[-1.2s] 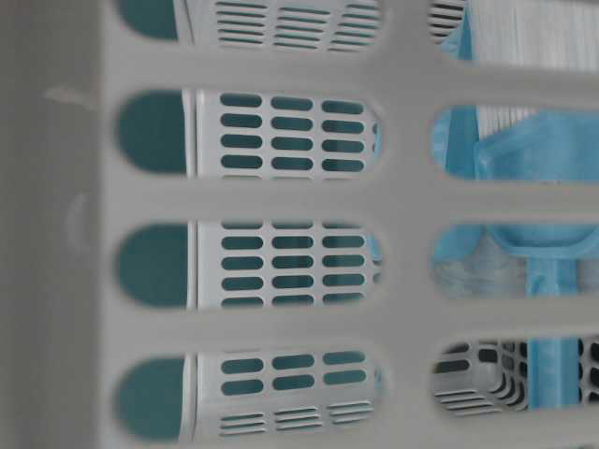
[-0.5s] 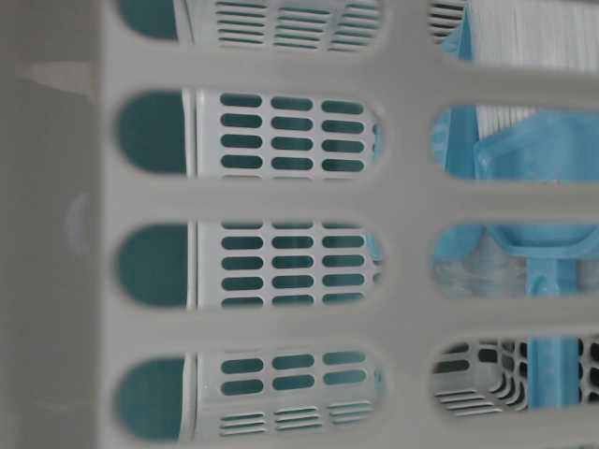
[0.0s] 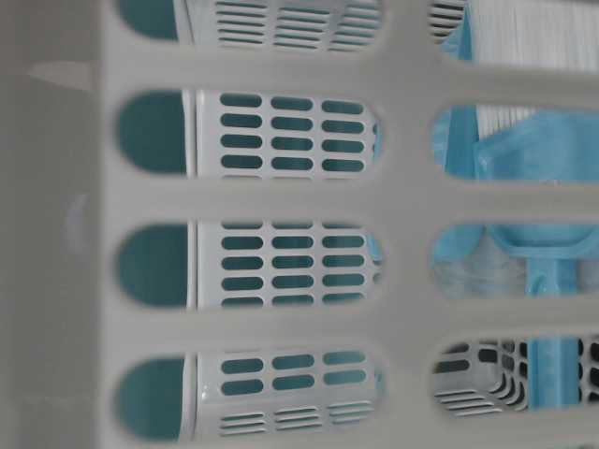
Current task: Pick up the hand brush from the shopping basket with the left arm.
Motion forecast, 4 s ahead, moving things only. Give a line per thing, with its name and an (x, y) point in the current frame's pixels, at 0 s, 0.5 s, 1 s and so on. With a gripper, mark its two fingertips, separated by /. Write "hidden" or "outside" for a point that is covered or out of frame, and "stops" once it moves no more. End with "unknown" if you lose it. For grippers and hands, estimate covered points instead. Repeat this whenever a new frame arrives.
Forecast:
blue hand brush: (547, 173) (547, 173) (547, 173) (547, 173) (547, 173) (524, 170) (405, 155) (286, 140) (215, 131)
black robot gripper: outside (250, 377)/(240, 360) (462, 395)/(453, 368) (579, 398)/(575, 373) (597, 388)/(597, 369) (573, 362)/(572, 349) (442, 336)/(437, 333) (312, 311)/(301, 318) (234, 296)/(220, 309)

